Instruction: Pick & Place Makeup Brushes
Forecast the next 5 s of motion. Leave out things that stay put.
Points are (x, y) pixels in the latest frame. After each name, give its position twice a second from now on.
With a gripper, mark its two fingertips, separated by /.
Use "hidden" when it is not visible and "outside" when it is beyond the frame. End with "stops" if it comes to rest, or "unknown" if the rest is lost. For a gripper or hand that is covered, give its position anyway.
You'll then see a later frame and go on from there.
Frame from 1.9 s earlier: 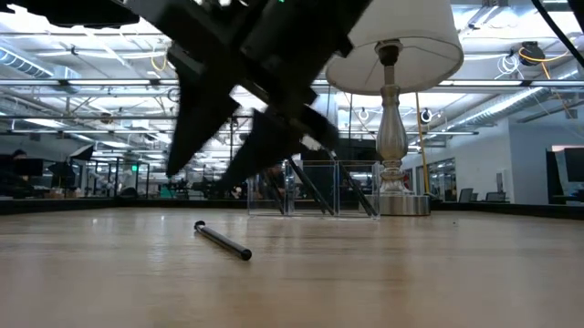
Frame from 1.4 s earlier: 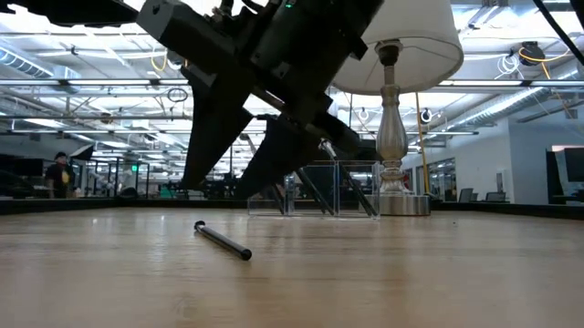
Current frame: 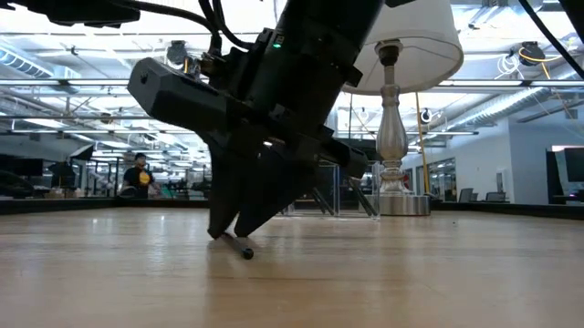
black makeup brush with rounded tip: (234, 242) (251, 235) (267, 131) (321, 36) (332, 69) (334, 27) (347, 9) (348, 3) (341, 5) (334, 7) (332, 9)
robot's left gripper: (138, 15)/(134, 14) (138, 15)/(134, 14) (136, 13)/(132, 12) outside outside (178, 19)/(175, 19) outside outside outside outside outside
robot's right gripper: (267, 289)/(285, 285) (257, 280)/(258, 280) (247, 120)/(247, 120) (304, 27)/(304, 27) (319, 56)/(319, 56) (326, 15)/(326, 15) outside outside outside outside outside

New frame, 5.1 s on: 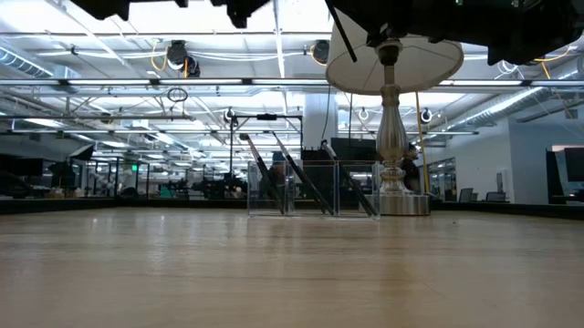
black makeup brush with rounded tip: (332, 9) (332, 13) (332, 12) (330, 16) (304, 28) (254, 64) (243, 102) (256, 138) (265, 168) (267, 171) (263, 169)
black makeup brush with fluffy tip: (263, 173) (263, 173) (263, 173) (263, 173) (263, 173) (263, 173) (263, 173) (263, 173) (284, 170) stops
robot's left gripper: outside outside outside outside outside (246, 46)/(246, 46) (232, 78)/(232, 78) (249, 115)/(249, 115) (257, 147)/(257, 147) (260, 136)/(263, 129) (218, 85)/(209, 77)
robot's right gripper: outside outside outside outside (318, 3)/(318, 8) outside/(318, 8) outside/(318, 7) outside/(318, 7) outside/(318, 7) outside/(318, 8) (319, 13)/(318, 22)

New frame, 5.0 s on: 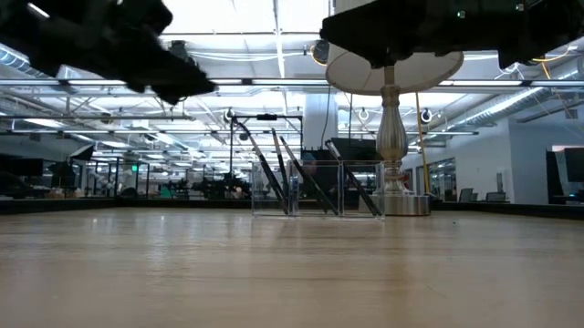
robot's left gripper: (218, 85)/(209, 77) (170, 119)/(164, 118) (167, 123)/(163, 122) (168, 122)/(163, 120) (168, 121)/(163, 120) (170, 119)/(165, 118) (169, 120)/(164, 119) (166, 126)/(160, 125) (167, 124)/(161, 123) (167, 124)/(161, 123) (164, 128)/(158, 127)
robot's right gripper: (319, 13)/(318, 22) (361, 2)/(360, 3) outside outside outside outside outside outside outside outside outside

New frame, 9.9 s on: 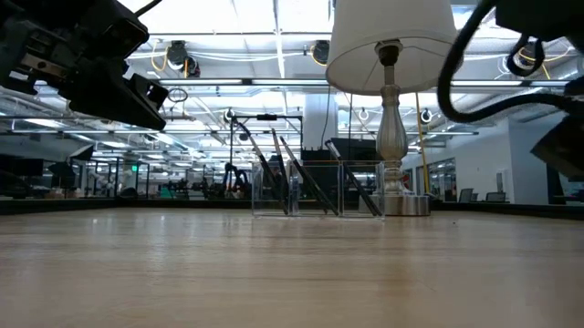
black makeup brush with fine tip: hidden hidden hidden hidden (476, 235) (429, 231) (406, 230) (398, 230) (401, 230) stops
robot's left gripper: (163, 125)/(157, 124) (162, 126)/(156, 125) (162, 127)/(156, 126) (160, 129)/(154, 128) (158, 128)/(152, 126) (156, 130)/(150, 129) (150, 127)/(143, 125) stops
robot's right gripper: outside outside outside outside (553, 192)/(553, 192) (442, 162)/(442, 162) (411, 144)/(411, 144) (367, 175)/(392, 185) (398, 222)/(437, 232) (375, 215)/(412, 228) (400, 249)/(425, 251)

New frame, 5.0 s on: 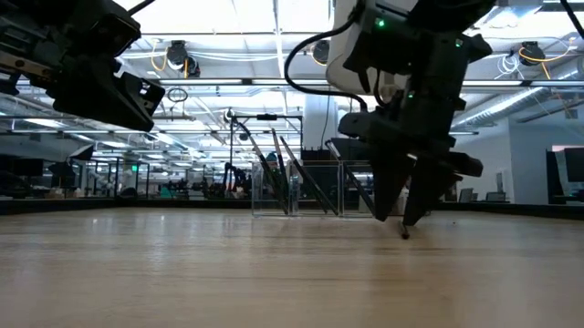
black makeup brush with fine tip: (403, 231) (447, 227) (447, 228) (367, 118) (307, 34) (295, 32) (312, 38) (311, 44) (310, 57) (295, 70) (288, 96)
robot's left gripper: (150, 127)/(143, 125) (150, 127)/(143, 126) (150, 127)/(143, 126) (149, 128)/(142, 127) (150, 129)/(143, 127) (147, 133)/(140, 133) (161, 120)/(155, 119) (201, 94)/(198, 93) (151, 38)/(148, 37) (136, 39)/(131, 37) (134, 38)/(129, 35)
robot's right gripper: (400, 249)/(425, 251) (414, 251)/(417, 251) (377, 220)/(377, 220) (319, 106)/(319, 106) outside outside outside outside (301, 11)/(301, 11) (291, 18)/(291, 18) (277, 60)/(277, 60)

